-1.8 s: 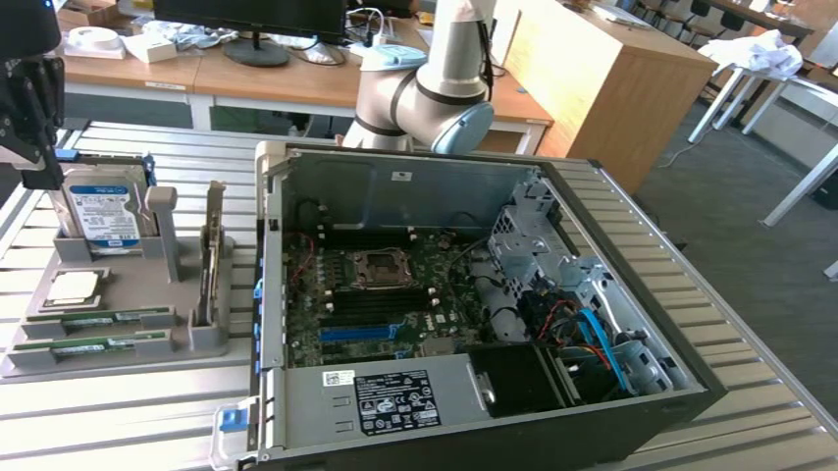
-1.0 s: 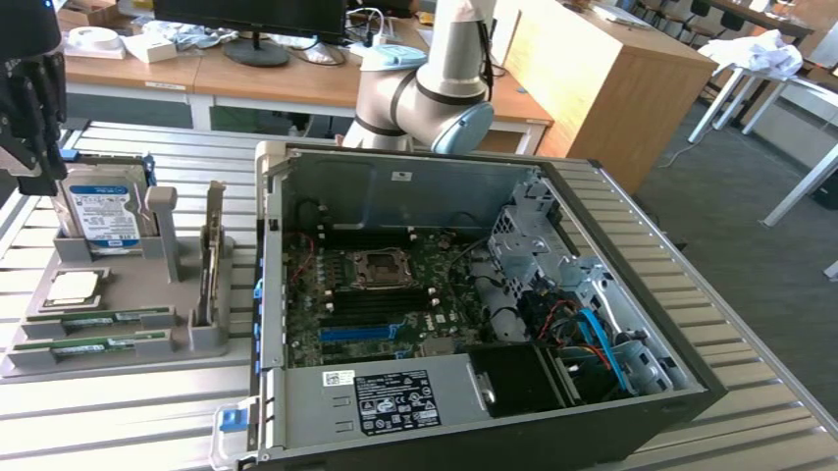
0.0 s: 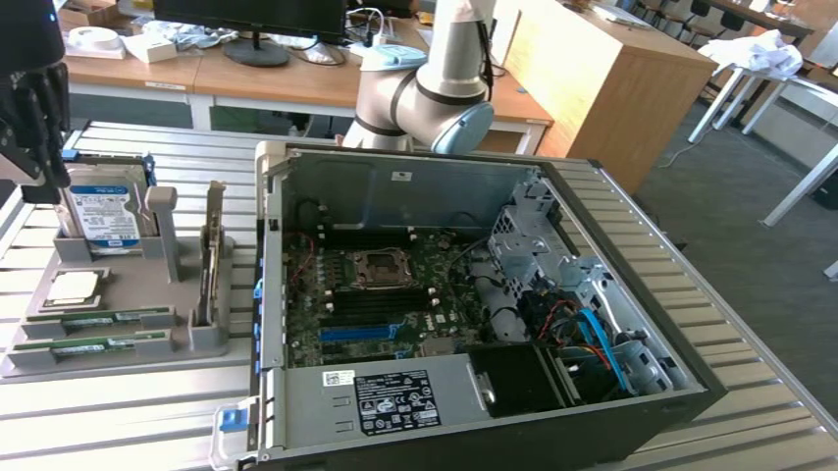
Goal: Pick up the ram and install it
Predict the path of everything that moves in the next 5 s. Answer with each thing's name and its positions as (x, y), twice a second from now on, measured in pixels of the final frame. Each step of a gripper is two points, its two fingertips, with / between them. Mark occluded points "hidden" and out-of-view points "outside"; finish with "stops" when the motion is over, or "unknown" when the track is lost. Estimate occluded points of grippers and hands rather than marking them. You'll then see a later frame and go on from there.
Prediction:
black two-finger gripper: (42, 201)/(58, 183) (45, 210)/(61, 191) (48, 217)/(64, 198) (51, 223)/(67, 203) (54, 228)/(69, 208) (56, 232)/(71, 212) (58, 235)/(73, 216) (59, 239)/(75, 219) (60, 242)/(75, 222) stops

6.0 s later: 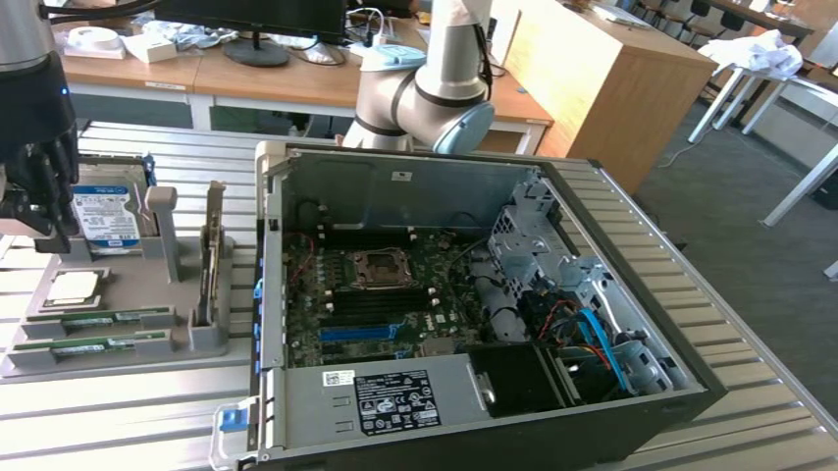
black two-finger gripper: (54, 251)/(69, 232) (54, 252)/(70, 232) (55, 255)/(71, 235) (56, 258)/(72, 238) (58, 261)/(74, 242) (59, 265)/(75, 245) (60, 268)/(76, 248) (62, 271)/(78, 252) stops

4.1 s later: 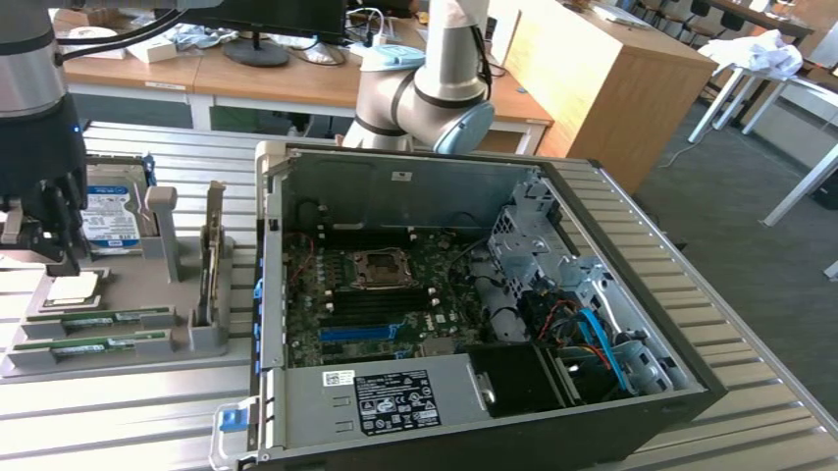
black two-finger gripper: (63, 275)/(79, 255) (64, 275)/(79, 256) (64, 277)/(79, 257) (62, 279)/(78, 260) (60, 282)/(76, 262) (59, 284)/(75, 263) (58, 284)/(74, 264) (58, 286)/(73, 265) stops

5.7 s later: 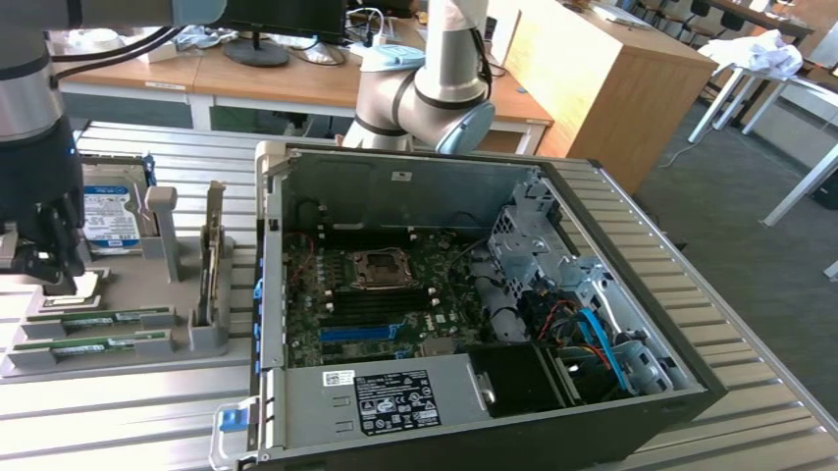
black two-finger gripper: (60, 294)/(76, 273) (62, 298)/(78, 277) (63, 301)/(79, 280) (64, 302)/(80, 281) (64, 303)/(80, 282) (65, 303)/(80, 283) (65, 304)/(80, 283) (65, 305)/(80, 284) (67, 309)/(81, 288) (69, 314)/(83, 294) (71, 320)/(85, 298)

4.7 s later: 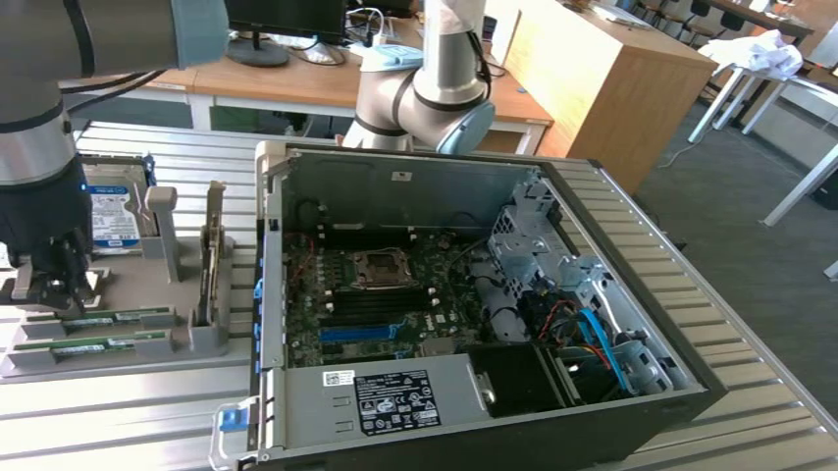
black two-finger gripper: (69, 317)/(84, 296) (72, 322)/(86, 300) (73, 326)/(88, 304) (73, 327)/(88, 305) (73, 328)/(87, 305) (72, 329)/(86, 306) (72, 330)/(86, 307) (74, 332)/(87, 310) (75, 335)/(89, 313) stops

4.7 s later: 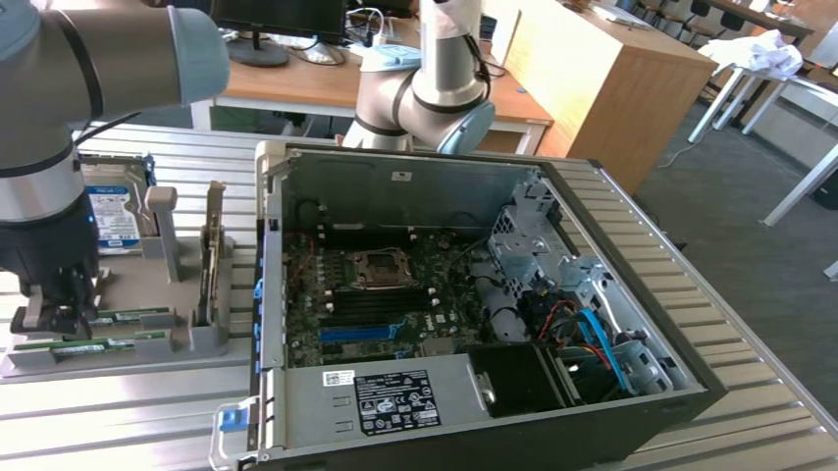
black two-finger gripper: (77, 339)/(90, 317) (79, 341)/(91, 319) (80, 344)/(92, 322) (80, 345)/(93, 323) (81, 345)/(93, 323) (85, 345)/(97, 323) (90, 345)/(101, 323) (95, 345)/(106, 323) (100, 345)/(111, 323) (106, 345)/(115, 323) (110, 345)/(119, 323)

